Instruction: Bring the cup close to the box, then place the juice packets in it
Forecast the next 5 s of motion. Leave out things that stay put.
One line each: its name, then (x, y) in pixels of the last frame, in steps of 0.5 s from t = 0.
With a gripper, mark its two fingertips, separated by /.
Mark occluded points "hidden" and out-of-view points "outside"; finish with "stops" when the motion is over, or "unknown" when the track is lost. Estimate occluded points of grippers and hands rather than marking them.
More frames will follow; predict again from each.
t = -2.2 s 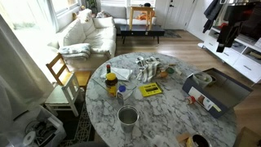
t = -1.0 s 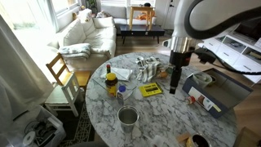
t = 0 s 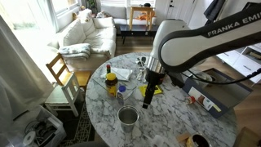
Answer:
white cup with metal interior: (128, 118) (128, 118) (129, 118) (131, 115) (144, 103) (157, 96) (163, 100) (169, 103) (171, 104) stops
gripper: (148, 96)/(145, 107) (141, 98)/(137, 108) (137, 103)/(133, 111) (137, 105)/(136, 107) (144, 93)/(144, 94) (170, 81)/(169, 82) (175, 90)/(175, 90) (174, 91)/(172, 93) (178, 78)/(172, 83) (182, 74)/(174, 79) (201, 64)/(190, 66)

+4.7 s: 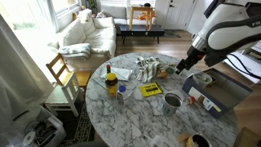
white and gray juice packet: (201, 80) (201, 80) (201, 80) (201, 80) (201, 80) (201, 80) (200, 81) (200, 81) (202, 75) (205, 69) (194, 78)
gripper: (187, 69)/(178, 73) (206, 66)/(194, 68) (207, 73)/(196, 74) (206, 75)/(196, 75) (205, 76)/(196, 75) (205, 77)/(196, 77) (202, 79)/(197, 79) (201, 78)/(198, 78) (208, 68)/(205, 69) (209, 59)/(207, 60) (197, 68)/(196, 70)

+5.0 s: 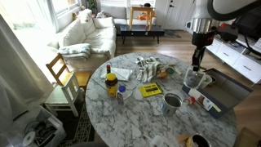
white and gray juice packet: (194, 78) (188, 91) (180, 91) (176, 92) (178, 95) (175, 98) (173, 100) (174, 101) (175, 102) stops
gripper: (197, 68)/(196, 70) (190, 82)/(191, 84) (185, 83)/(185, 85) (178, 82)/(179, 84) (182, 86)/(182, 88) (180, 88)/(181, 90) (176, 90)/(176, 92) (178, 93)/(178, 95) (178, 91)/(177, 97) (182, 74)/(179, 83) (199, 62)/(191, 67)

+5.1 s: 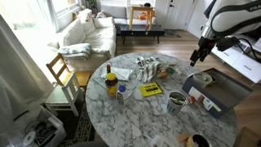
gripper: (201, 61)/(192, 66) (208, 64)/(196, 66) (210, 67)/(196, 68) (213, 69)/(198, 68) (213, 74)/(199, 72) (213, 76)/(204, 75) (213, 78)/(204, 77) (209, 78)/(202, 78) (209, 79)/(202, 79) (206, 79)/(203, 79) (205, 73)/(205, 73)

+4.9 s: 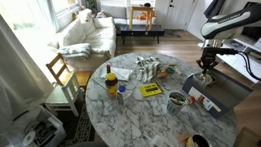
cream and purple juice packet: (203, 80) (212, 74) (213, 70) (209, 76) (205, 81) (198, 88) (190, 90) (186, 89) (182, 89) (184, 92) (182, 94)
gripper: (205, 74)/(204, 74) (215, 65)/(214, 65) (217, 56)/(217, 56) (210, 65)/(210, 65) (206, 68)/(206, 68) (198, 73)/(198, 73) (191, 77)/(191, 77) (190, 77)/(190, 77) (184, 77)/(184, 77) (186, 80)/(186, 80) (185, 83)/(185, 83)

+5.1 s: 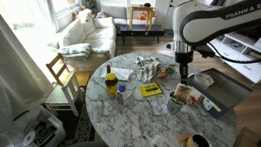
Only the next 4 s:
cream and purple juice packet: (181, 94) (178, 95) (180, 97) (182, 99) (182, 102) stops
gripper: (184, 83)/(184, 83) (179, 84)/(179, 84) (182, 86)/(182, 86) (183, 88)/(183, 89) (183, 91)/(183, 92) (183, 93)/(183, 93) (183, 87)/(180, 92) (191, 74)/(187, 82) (203, 65)/(204, 69)

